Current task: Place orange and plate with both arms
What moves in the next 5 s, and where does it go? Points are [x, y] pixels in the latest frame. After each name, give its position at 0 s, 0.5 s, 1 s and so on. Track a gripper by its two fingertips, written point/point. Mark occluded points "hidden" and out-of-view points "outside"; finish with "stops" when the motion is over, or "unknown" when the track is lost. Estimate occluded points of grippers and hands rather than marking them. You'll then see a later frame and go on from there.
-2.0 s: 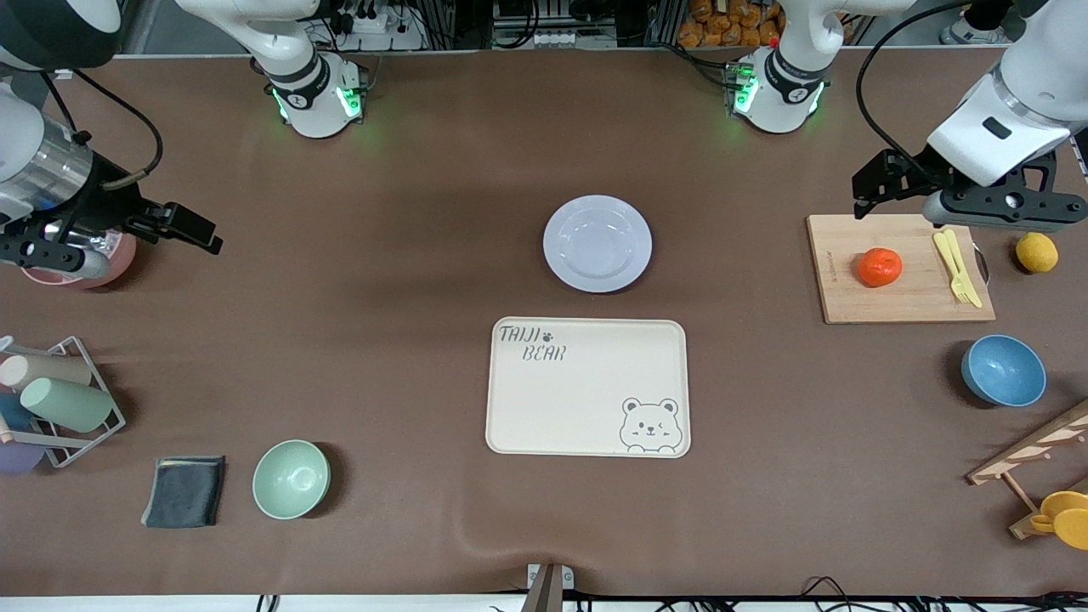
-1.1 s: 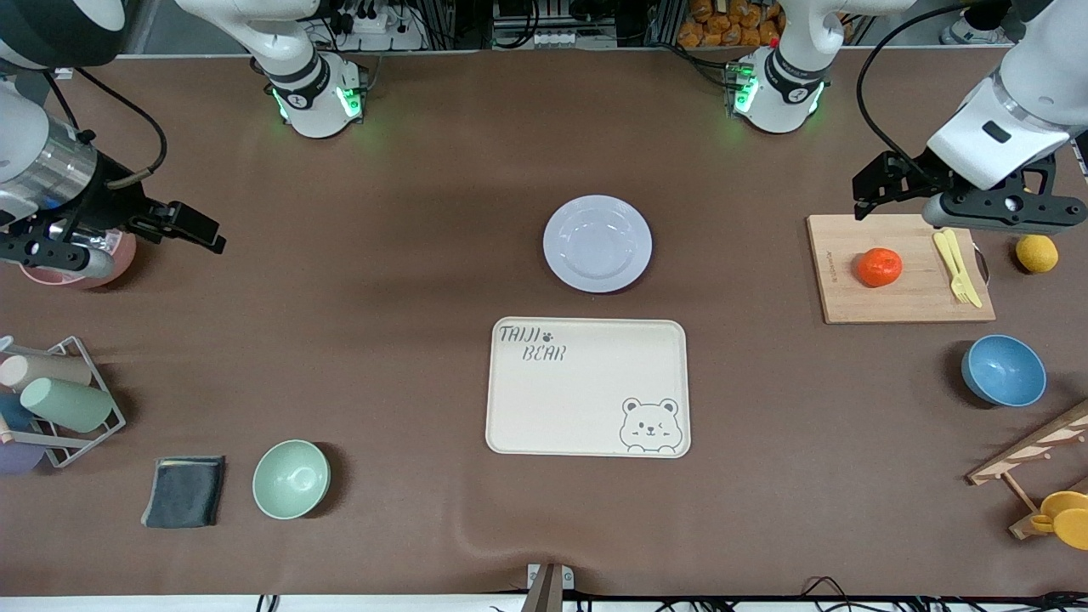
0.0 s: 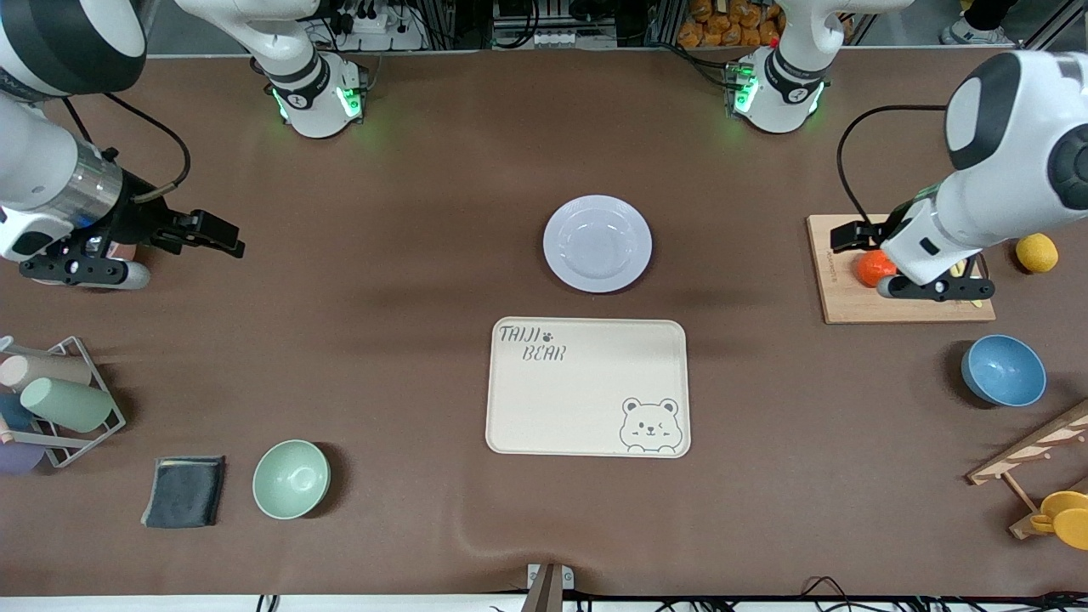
orange: [879, 267] [879, 267] [879, 267] [879, 267] [879, 267] [879, 267] [879, 267] [882, 270] [886, 275] [882, 279] [851, 279]
robot's left gripper: [837, 248]/[895, 249] [835, 264]/[889, 264] [837, 268]/[887, 267] [865, 268]/[915, 266] [878, 271]/[925, 266] [867, 271]/[912, 266] [861, 267]/[898, 264] [863, 271]/[898, 268] [869, 274]/[907, 272] [866, 278]/[906, 276] [828, 280]/[869, 275]
robot's right gripper: [185, 248]/[241, 251] [219, 265]/[271, 266] [255, 271]/[305, 274] [293, 274]/[335, 278] [345, 274]/[380, 280] [391, 262]/[421, 271] [416, 261]/[444, 272] [433, 259]/[461, 270] stops

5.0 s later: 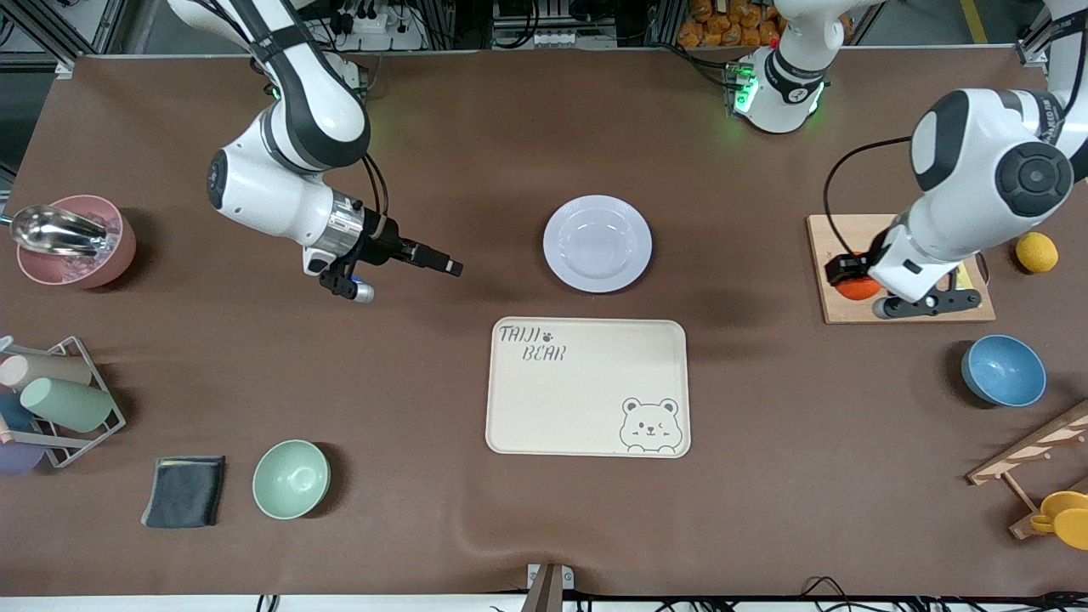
orange: [859, 280] [751, 265] hidden hidden hidden hidden [592, 248] stops
robot's left gripper: [833, 281]/[874, 276] [727, 265]/[767, 257] [624, 220]/[661, 216] [583, 222]/[618, 221] [577, 227]/[610, 226] [576, 237]/[608, 236] [566, 248]/[610, 245] [605, 277]/[656, 268] [699, 291]/[756, 286] [780, 274]/[843, 273] [793, 273]/[857, 273]
robot's right gripper: [431, 262]/[460, 271] [431, 262]/[460, 271] [431, 262]/[460, 271] [432, 263]/[462, 270] [432, 264]/[462, 271] [433, 264]/[463, 271] [432, 264]/[462, 271] [444, 267]/[471, 271] [459, 270]/[482, 272] stops

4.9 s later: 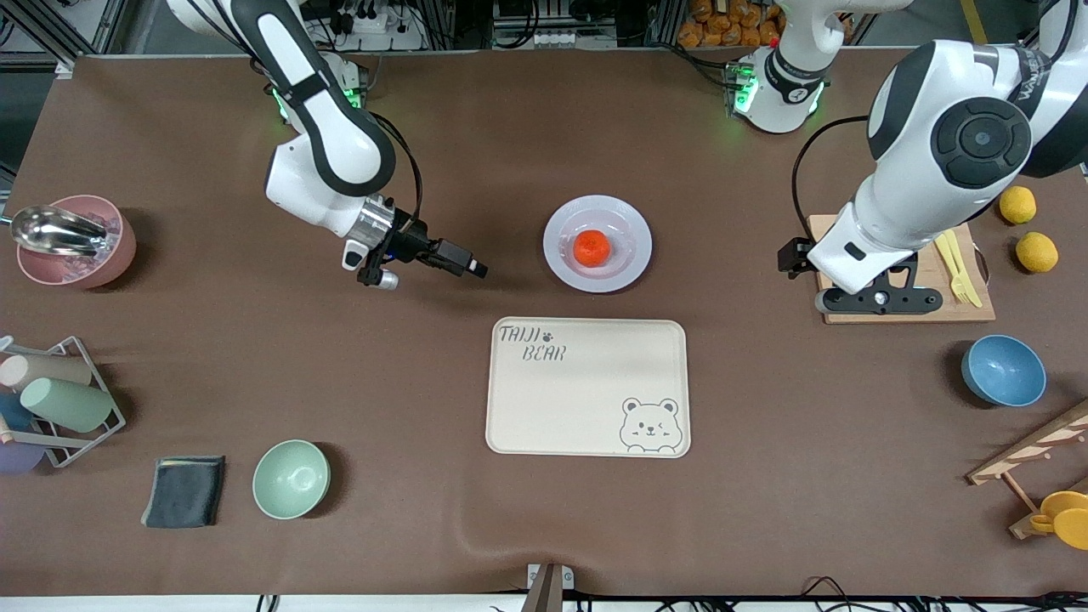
robot's left gripper: [793, 273]/[857, 273] [793, 273]/[856, 273] [793, 273]/[856, 273] [809, 269]/[874, 271] [874, 226]/[945, 231] [879, 221]/[948, 226] [876, 224]/[945, 228] [879, 225]/[948, 227] stops
robot's right gripper: [464, 272]/[486, 273] [466, 272]/[488, 273] [466, 272]/[488, 273] [471, 272]/[490, 274] [489, 278]/[508, 278] [489, 283]/[509, 283] [499, 272]/[521, 269] [514, 261]/[533, 258] [520, 258]/[537, 256] [528, 253]/[542, 251] [535, 247]/[547, 245]

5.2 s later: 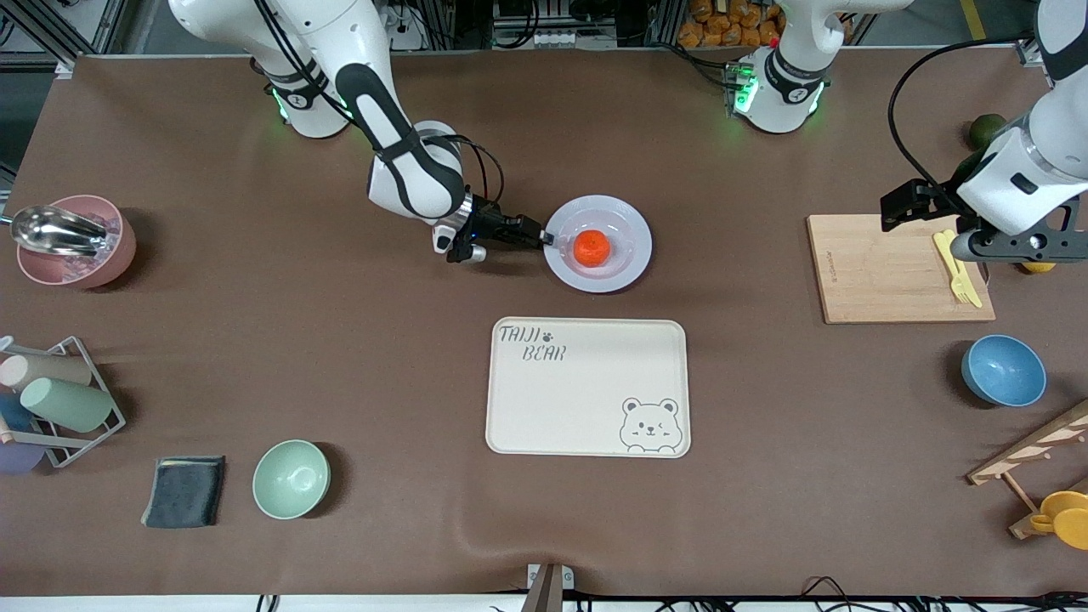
orange: [592, 248] [592, 248] [590, 252] [589, 257] [601, 267] [618, 282] [620, 308] [598, 361] [584, 397] stops
white plate: [597, 243] [597, 243] [598, 244] [600, 246] [605, 251] [610, 265] [612, 291] [591, 344] [579, 382] stops
robot's right gripper: [541, 243]/[553, 240] [544, 242]/[553, 240] [546, 242]/[551, 240] [551, 241]/[552, 241] [558, 245]/[559, 244] [564, 253]/[565, 253] [563, 275]/[564, 275] [540, 325]/[541, 325] [531, 361]/[532, 361] [536, 368]/[537, 368] [527, 366]/[536, 369]

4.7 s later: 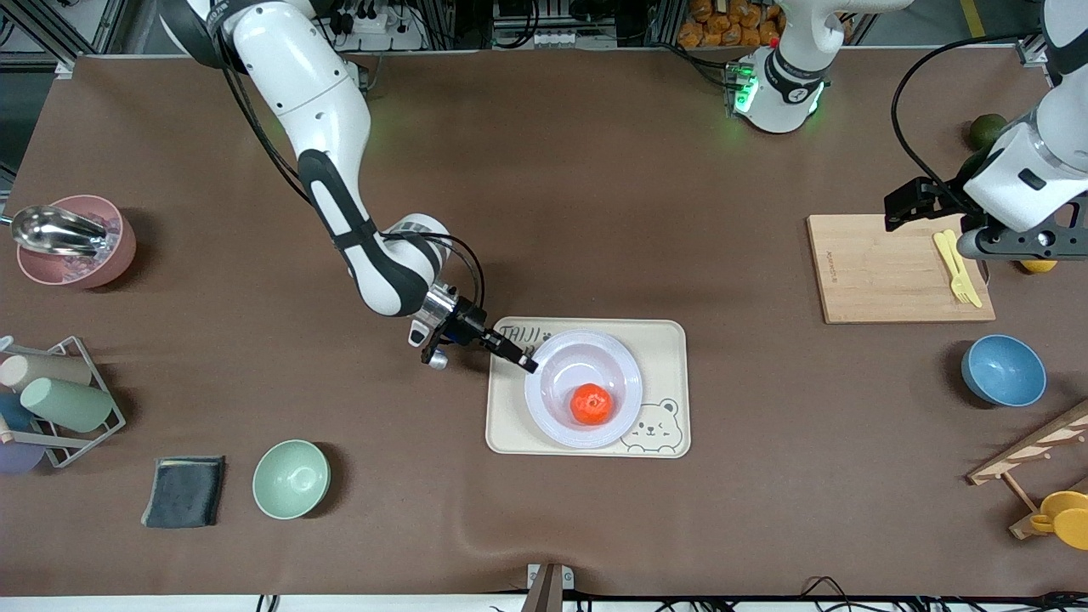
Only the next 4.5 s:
robot's right gripper: [534, 368]/[537, 369] [524, 367]/[533, 370] [518, 365]/[529, 371] [502, 371]/[513, 379] [460, 364]/[474, 373] [350, 337]/[371, 342] [231, 306]/[265, 306] [123, 263]/[175, 259] [62, 246]/[126, 244] [36, 242]/[105, 243]

